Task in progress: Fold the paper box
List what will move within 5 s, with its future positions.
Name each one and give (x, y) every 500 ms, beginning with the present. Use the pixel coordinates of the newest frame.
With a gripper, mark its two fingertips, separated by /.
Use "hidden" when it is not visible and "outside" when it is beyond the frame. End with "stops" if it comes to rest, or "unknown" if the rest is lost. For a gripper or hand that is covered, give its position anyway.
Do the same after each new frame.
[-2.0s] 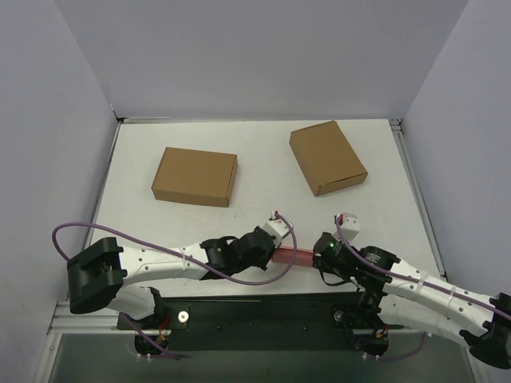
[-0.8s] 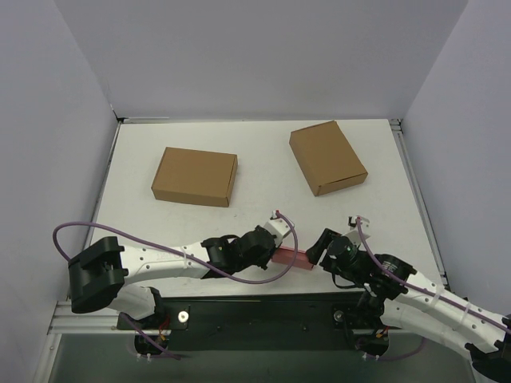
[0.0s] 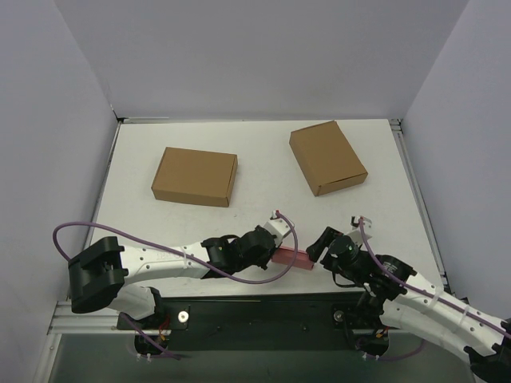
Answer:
robot's right gripper: (308, 250)/(323, 257) (308, 253)/(319, 258) (306, 256)/(317, 261) (308, 256)/(319, 263) (306, 259)/(317, 265) (307, 260)/(316, 265) (307, 259)/(313, 264) (306, 259)/(313, 264) (306, 255)/(320, 263) (309, 252)/(320, 259) (307, 260)/(316, 266)

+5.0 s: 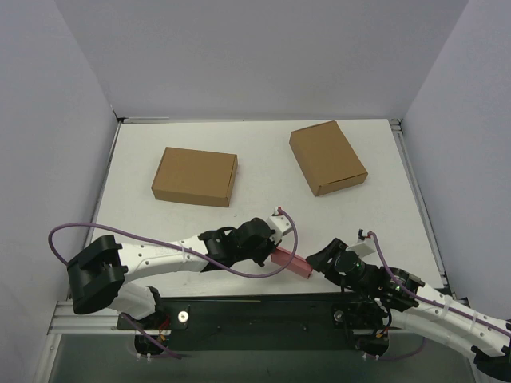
robot's left gripper: (272, 249)/(272, 249) (272, 249)/(272, 249) (272, 249)/(272, 249) (272, 250)/(272, 250) (272, 250)/(272, 250) (269, 251)/(273, 257) (264, 241)/(274, 253) (266, 241)/(278, 246) (269, 239)/(280, 242) (271, 243)/(278, 244) (272, 243)/(276, 245)

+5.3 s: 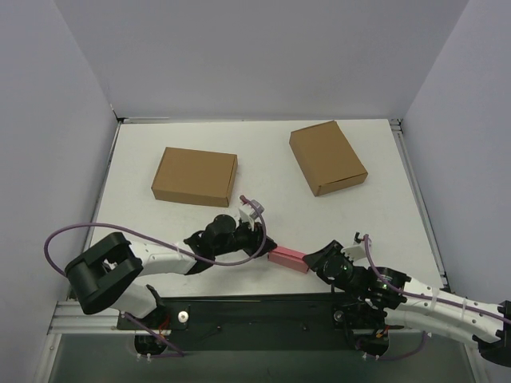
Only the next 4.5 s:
pink paper box: (288, 259) (288, 259) (296, 262) (298, 263) (299, 263) (296, 264) (292, 266) (286, 266) (285, 258) (284, 255)
robot's left gripper: (273, 243)/(277, 247) (273, 243)/(277, 248) (278, 248)/(282, 252) (280, 248)/(283, 252) (281, 249)/(284, 252) (281, 249)/(284, 252) (275, 252)/(279, 255) (263, 260)/(269, 266) (254, 272)/(264, 281) (242, 249)/(256, 256)
robot's right gripper: (305, 259)/(310, 263) (305, 260)/(310, 264) (316, 257)/(326, 264) (319, 259)/(325, 263) (319, 264)/(324, 267) (319, 264)/(320, 265) (316, 265)/(316, 266) (303, 270)/(307, 271) (295, 275)/(310, 278) (303, 253)/(325, 259)

